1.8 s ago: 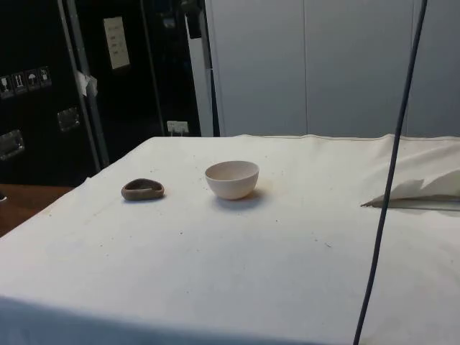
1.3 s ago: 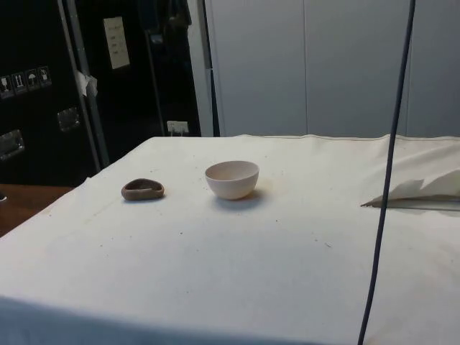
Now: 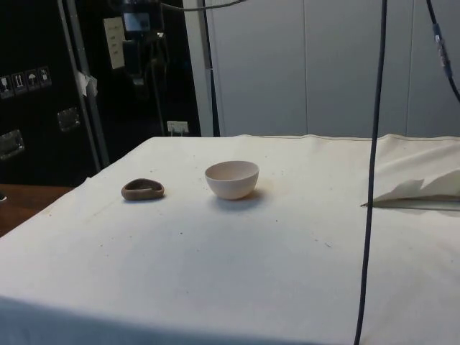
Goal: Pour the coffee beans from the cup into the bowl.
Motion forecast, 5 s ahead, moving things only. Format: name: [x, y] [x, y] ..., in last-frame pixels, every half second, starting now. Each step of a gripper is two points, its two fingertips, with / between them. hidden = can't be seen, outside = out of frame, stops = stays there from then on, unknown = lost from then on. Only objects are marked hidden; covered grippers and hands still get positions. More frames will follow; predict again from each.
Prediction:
black two-finger gripper: [142, 99]/[161, 89] [147, 112]/[164, 101] [137, 117]/[154, 106] [130, 124]/[147, 112] [135, 137]/[150, 124] [137, 152]/[152, 137] [132, 165]/[147, 149] [133, 178]/[147, 160] [137, 185]/[151, 166] [139, 186]/[153, 168] [141, 187]/[155, 169]

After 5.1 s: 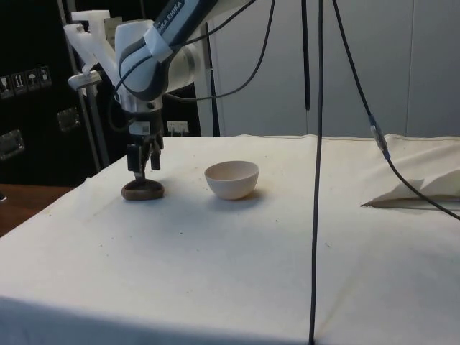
small brown cup: [142, 190] [142, 190] [142, 190] [147, 188] [148, 188] [152, 179] [156, 169] [160, 159] [172, 151] [184, 142] [199, 136]
black two-finger gripper: [141, 187]/[155, 169] [139, 188]/[154, 171] [140, 189]/[154, 174] [144, 186]/[150, 178] [144, 185]/[149, 179] [148, 177]/[152, 171] [153, 166]/[157, 161] [157, 156]/[161, 151] [169, 147]/[173, 142] [181, 139]/[185, 134] [195, 133]/[200, 128]

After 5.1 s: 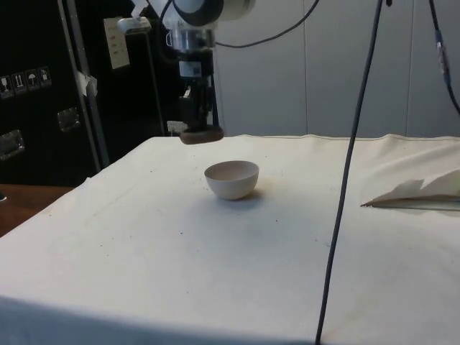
small brown cup: [202, 134] [213, 129] [218, 130] [219, 130] [220, 129] [221, 128] [223, 127] [228, 126] [232, 124] [230, 122] [227, 121]
black two-finger gripper: [198, 132]/[203, 127] [210, 127]/[215, 121] [215, 127]/[220, 121] [217, 127]/[222, 121] [218, 126]/[224, 121] [219, 125]/[226, 120] [222, 125]/[229, 119] [226, 123]/[236, 118] [229, 120]/[241, 116] [228, 118]/[240, 114] [225, 118]/[239, 114]

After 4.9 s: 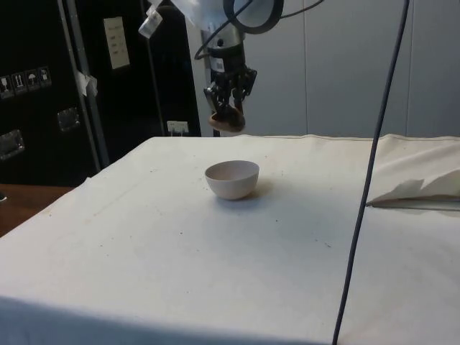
small brown cup: [227, 120] [224, 123] [222, 127] [223, 133] [223, 137] [228, 134] stops
black two-finger gripper: [226, 117]/[239, 114] [223, 120]/[238, 117] [221, 124]/[236, 120] [222, 130]/[237, 126] [223, 133]/[239, 130] [227, 129]/[243, 127] [227, 127]/[243, 124] stops

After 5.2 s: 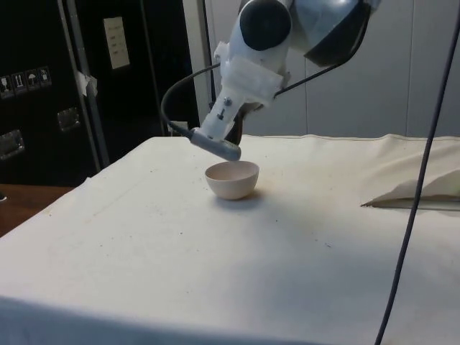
small brown cup: [227, 129] [226, 121] [224, 115] [223, 109] [223, 103] [223, 97] [223, 92] [223, 86] [221, 83] [219, 80] [217, 81]
black two-finger gripper: [226, 124]/[241, 122] [225, 116]/[241, 115] [224, 110]/[240, 110] [223, 105]/[240, 104] [223, 100]/[240, 99] [223, 95]/[239, 94] [223, 90]/[239, 88] [222, 84]/[239, 83] [221, 80]/[238, 79] [218, 78]/[236, 76] [217, 79]/[235, 78]

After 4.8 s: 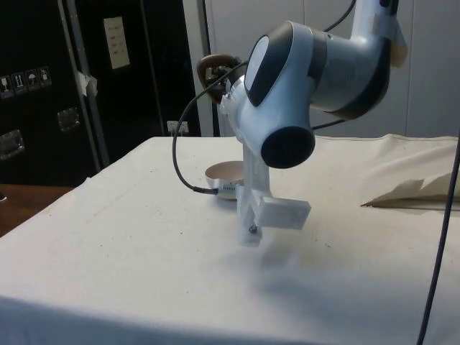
small brown cup: [218, 78] [217, 86] [212, 94] [206, 103] [199, 111] [191, 119] [183, 127] [172, 141] [164, 149] [165, 153] [166, 157]
black two-finger gripper: [217, 76]/[235, 75] [217, 83]/[234, 82] [212, 91]/[229, 91] [206, 100]/[222, 100] [199, 108]/[216, 109] [191, 115]/[208, 116] [183, 123]/[199, 124] [172, 136]/[188, 138] [165, 144]/[181, 146] [165, 147]/[181, 149] [165, 150]/[183, 151]

